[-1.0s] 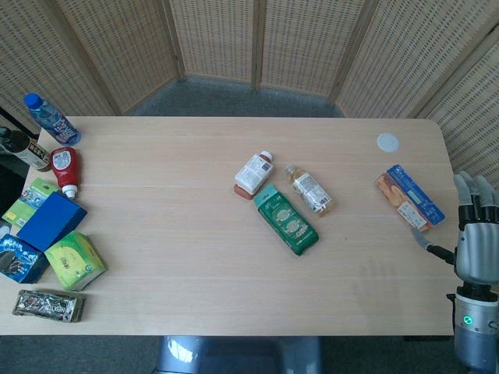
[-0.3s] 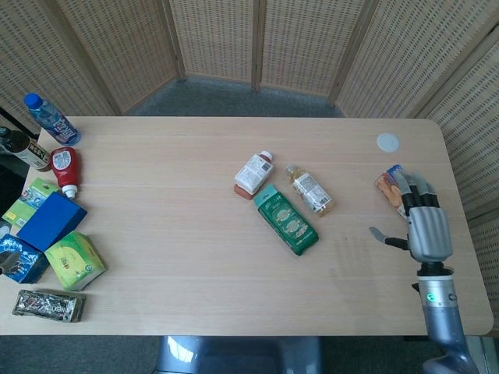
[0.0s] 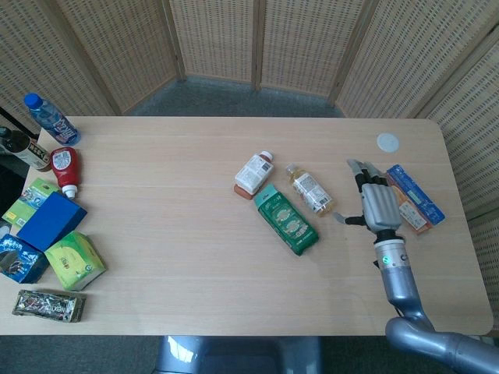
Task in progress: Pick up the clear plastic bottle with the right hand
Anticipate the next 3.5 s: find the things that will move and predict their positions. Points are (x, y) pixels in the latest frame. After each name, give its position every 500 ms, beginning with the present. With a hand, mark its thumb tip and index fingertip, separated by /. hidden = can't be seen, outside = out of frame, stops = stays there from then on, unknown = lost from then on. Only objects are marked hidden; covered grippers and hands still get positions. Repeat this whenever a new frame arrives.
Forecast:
clear plastic bottle with yellowish drink: (310, 191) (310, 191) (310, 191) (310, 191) (310, 190) (308, 187) (307, 177) (308, 167)
right robot hand: (334, 213)/(349, 161) (305, 203)/(318, 157) (303, 205)/(318, 166) (307, 205)/(320, 168) (312, 204)/(321, 174) (312, 202)/(319, 180) (308, 194)/(318, 169) (307, 185)/(320, 158)

